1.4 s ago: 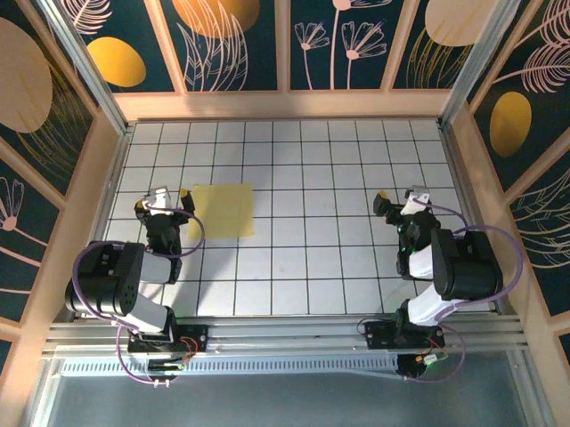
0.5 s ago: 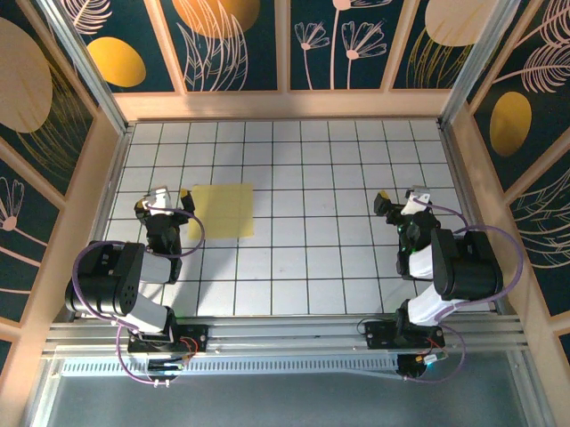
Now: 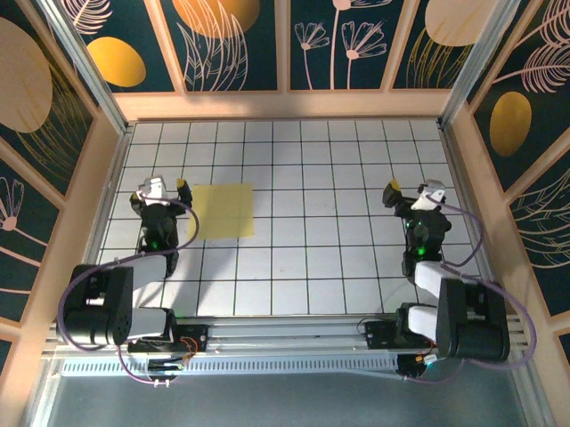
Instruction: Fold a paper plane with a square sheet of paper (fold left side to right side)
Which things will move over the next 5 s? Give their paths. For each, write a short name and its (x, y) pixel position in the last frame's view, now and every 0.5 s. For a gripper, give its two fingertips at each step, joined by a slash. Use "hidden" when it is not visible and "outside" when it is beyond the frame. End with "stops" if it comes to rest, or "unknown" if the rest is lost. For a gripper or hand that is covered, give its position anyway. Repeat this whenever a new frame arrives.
yellow square paper sheet: (221, 211) (222, 210) (222, 209) (235, 214) (256, 223) (274, 231) (286, 239) (289, 240) (289, 240) (289, 238) (284, 237)
robot's left gripper: (144, 189)/(177, 181) (176, 185)/(202, 175) (214, 216)/(234, 204) (221, 209)/(240, 198) (236, 220)/(255, 210) (275, 236)/(293, 224) (282, 243)/(300, 228) (269, 244)/(283, 236) (267, 250)/(277, 245) stops
robot's right gripper: (395, 182)/(426, 187) (383, 178)/(405, 189) (355, 193)/(375, 206) (355, 196)/(377, 208) (358, 196)/(381, 208) (359, 199)/(381, 212) (350, 202)/(376, 212) (306, 212)/(336, 212) (291, 220)/(320, 214) (288, 226)/(312, 220) (288, 233)/(298, 230)

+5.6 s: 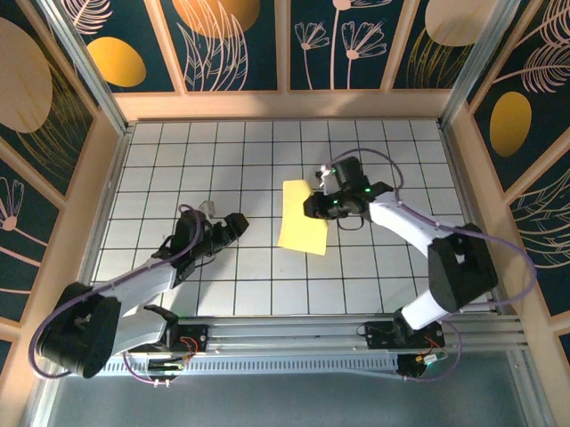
yellow square paper sheet: (304, 216) (311, 201) (287, 209) (289, 202) (289, 217) (285, 239) (284, 238) (289, 237) (293, 236) stops
robot's left gripper: (232, 233)/(247, 221) (244, 200)/(254, 207) (260, 187)/(264, 203) (267, 197)/(267, 197) (268, 213)/(268, 213) (262, 235)/(262, 235) (262, 232)/(264, 231) (271, 230)/(282, 226) (284, 230)/(292, 226) (289, 229)/(289, 229) (289, 230)/(289, 230)
robot's right gripper: (304, 212)/(308, 212) (304, 197)/(306, 197) (291, 210)/(291, 207) (300, 196)/(305, 190) (320, 197)/(336, 198) (313, 221)/(316, 222) (308, 235)/(308, 235) (307, 235)/(308, 235) (307, 235)/(307, 235) (309, 226)/(315, 228) (296, 232)/(305, 236)

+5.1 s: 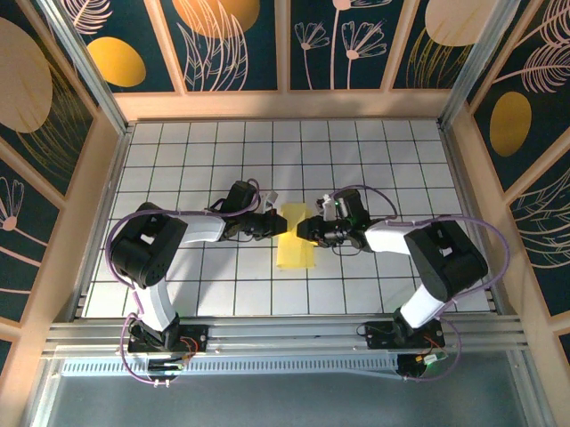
robot's left gripper: (289, 230)/(289, 230) (279, 223)/(286, 220) (275, 232)/(287, 229) stops
robot's right gripper: (295, 234)/(302, 237) (302, 235)/(302, 235) (306, 238)/(306, 238) (306, 239)/(307, 239) (316, 226)/(327, 229) (328, 219)/(339, 223) (328, 219)/(339, 223) (327, 220)/(339, 223) (325, 221)/(336, 224) (316, 228)/(323, 230) (302, 237)/(304, 238)

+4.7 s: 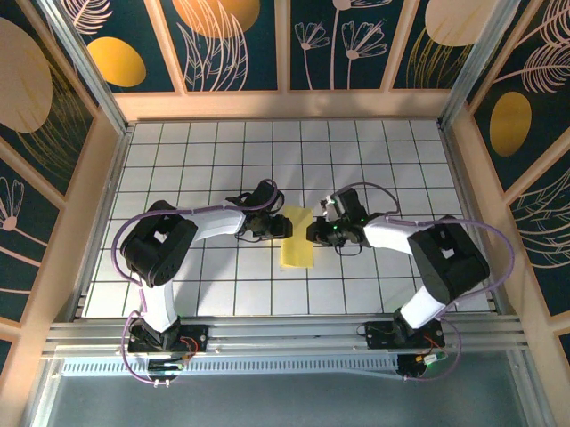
robot's left gripper: (277, 235)/(288, 234) (277, 235)/(288, 234) (277, 235)/(288, 234) (277, 235)/(288, 234) (274, 232)/(289, 231) (292, 227)/(294, 227) (290, 237)/(290, 237) (284, 240)/(284, 240) (275, 236)/(275, 236) (287, 240)/(287, 240) (287, 240)/(287, 240)

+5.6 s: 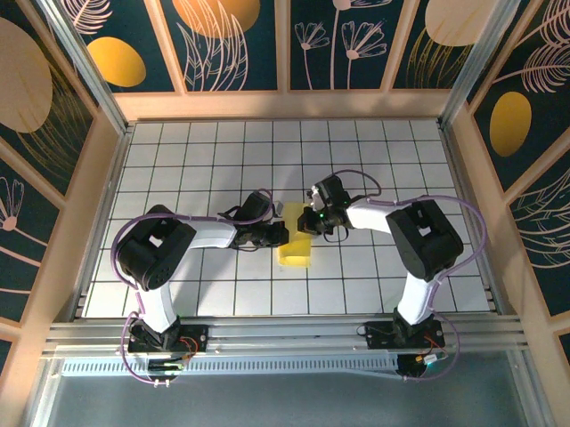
robot's left gripper: (287, 239)/(287, 239) (287, 239)/(287, 239) (286, 239)/(288, 239) (286, 246)/(286, 246) (286, 258)/(286, 258) (282, 268)/(282, 268) (290, 237)/(290, 237) (287, 246)/(287, 246) (287, 246)/(287, 246) (286, 243)/(286, 243) (287, 235)/(287, 235)
robot's right gripper: (298, 229)/(299, 229) (299, 231)/(299, 231) (299, 230)/(299, 230) (298, 230)/(298, 230) (299, 229)/(299, 229) (299, 229)/(299, 229) (299, 229)/(299, 229) (299, 228)/(300, 228) (302, 240)/(302, 240) (304, 257)/(304, 257) (305, 258)/(305, 258)

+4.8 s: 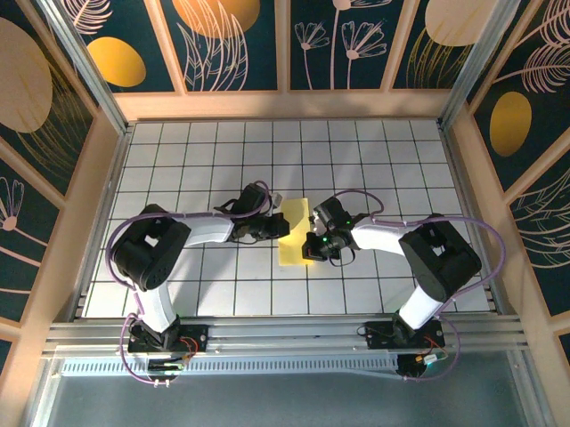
robot's left gripper: (288, 232)/(288, 232) (286, 234)/(286, 234) (282, 226)/(282, 226) (271, 207)/(271, 207) (281, 221)/(281, 221) (286, 215)/(286, 215) (282, 206)/(282, 206) (274, 197)/(274, 197) (280, 222)/(280, 222) (281, 228)/(281, 228) (282, 228)/(282, 228)
robot's right gripper: (305, 258)/(305, 258) (305, 258)/(305, 258) (304, 256)/(304, 256) (304, 256)/(304, 256) (304, 256)/(304, 256) (304, 256)/(304, 256) (304, 256)/(304, 256) (304, 256)/(304, 256) (304, 255)/(304, 255) (302, 254)/(305, 255) (311, 249)/(321, 251)

